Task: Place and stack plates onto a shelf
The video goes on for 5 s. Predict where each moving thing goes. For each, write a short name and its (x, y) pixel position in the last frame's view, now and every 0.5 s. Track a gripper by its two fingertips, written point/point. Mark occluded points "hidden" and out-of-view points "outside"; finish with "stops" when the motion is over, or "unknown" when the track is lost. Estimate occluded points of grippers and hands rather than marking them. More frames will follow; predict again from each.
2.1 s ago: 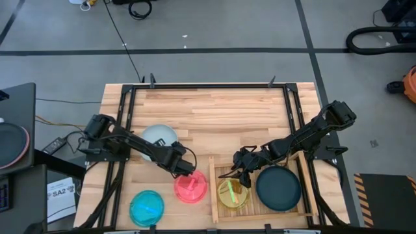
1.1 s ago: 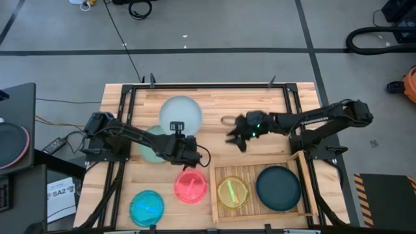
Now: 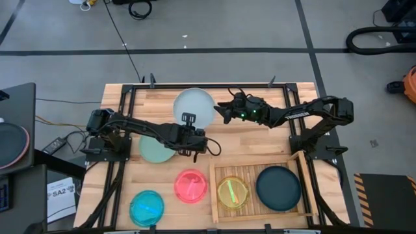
light blue-gray plate: (194, 109) (200, 109) (201, 109) (202, 109) (203, 107) (206, 97) (215, 99) (226, 103) (236, 108) (242, 142) (255, 182)
robot's left gripper: (193, 129)/(193, 130) (199, 129)/(199, 130) (200, 129)/(199, 130) (200, 129)/(200, 130) (201, 128)/(200, 131) (201, 126)/(200, 133) (200, 129)/(199, 136) (187, 131)/(186, 138) (178, 131)/(179, 138) stops
robot's right gripper: (214, 107)/(218, 104) (214, 106)/(218, 103) (215, 106)/(217, 105) (216, 105)/(216, 104) (216, 104)/(216, 104) (220, 94)/(220, 93) (224, 87)/(224, 87) (236, 84)/(237, 84) (250, 95)/(251, 95) (251, 129)/(251, 129) (259, 165)/(259, 164)

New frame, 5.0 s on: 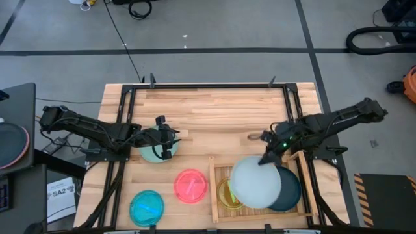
light blue-gray plate: (255, 182) (274, 187) (279, 187) (277, 189) stops
robot's right gripper: (259, 165)/(259, 164) (277, 170)/(277, 170) (283, 169)/(283, 169) (276, 173)/(277, 172) (276, 173)/(276, 172) (275, 173)/(276, 171) (276, 172)/(277, 168) (275, 173)/(277, 167) (275, 173)/(277, 167) (276, 173)/(278, 167) (254, 160)/(255, 154)

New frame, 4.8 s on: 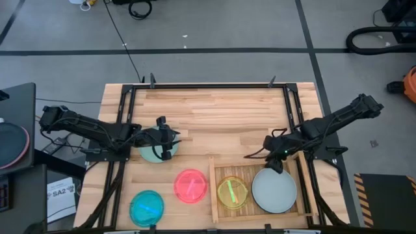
robot's left gripper: (180, 134)/(182, 141) (180, 151)/(180, 157) (167, 172)/(166, 178) (153, 179)/(152, 185) (149, 182)/(147, 189) (152, 186)/(151, 193) (153, 189)/(152, 196) (153, 190)/(152, 194) (152, 192)/(152, 193) stops
robot's right gripper: (265, 168)/(266, 162) (244, 147)/(245, 139) (240, 136)/(241, 128) stops

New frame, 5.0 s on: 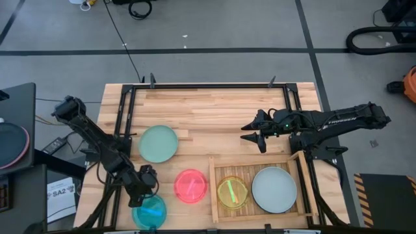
translucent teal plate: (149, 212) (163, 195) (178, 173) (191, 144) (188, 104) (187, 94) (194, 99) (197, 101) (198, 102) (202, 105) (202, 104)
robot's left gripper: (152, 194)/(152, 194) (164, 179)/(164, 179) (177, 155)/(176, 155) (183, 127)/(183, 127) (174, 96)/(174, 97) (171, 90)/(171, 90) (180, 94)/(180, 94) (182, 96)/(182, 96) (182, 96)/(183, 96) (186, 98)/(186, 99) (186, 98)/(186, 99)
robot's right gripper: (241, 137)/(241, 130) (241, 137)/(241, 129) (241, 137)/(241, 129) (240, 132)/(242, 125) (240, 125)/(242, 117) (230, 109)/(234, 102) (222, 103)/(227, 97) (216, 108)/(221, 102) stops

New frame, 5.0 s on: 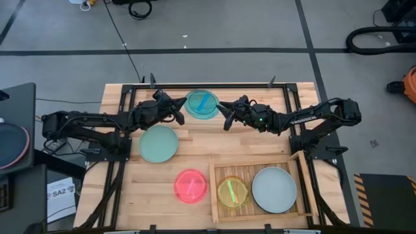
translucent teal plate: (202, 104) (202, 104) (203, 104) (204, 103) (211, 94) (216, 92) (227, 113) (233, 150) (238, 188) (236, 193) (234, 193)
robot's right gripper: (217, 105)/(220, 102) (218, 104)/(219, 104) (219, 104)/(219, 104) (220, 101)/(220, 101) (227, 89)/(227, 89) (231, 86)/(231, 86) (240, 106)/(240, 106) (243, 150)/(243, 150) (246, 177)/(246, 177) (243, 178)/(243, 177) (240, 178)/(240, 178)

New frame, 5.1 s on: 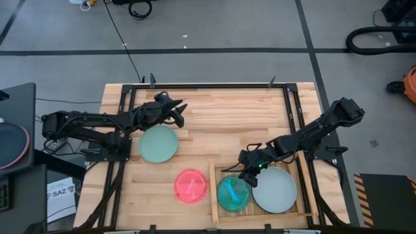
robot's left gripper: (183, 101)/(187, 104) (183, 101)/(187, 104) (183, 101)/(187, 104) (183, 101)/(187, 104) (183, 101)/(187, 104) (188, 109)/(191, 114) (179, 139)/(181, 144) (164, 159)/(166, 165) (160, 159)/(160, 165) stops
robot's right gripper: (240, 178)/(240, 178) (239, 179)/(240, 178) (239, 180)/(240, 176) (239, 181)/(240, 175) (240, 181)/(241, 174) (238, 177)/(239, 170) stops

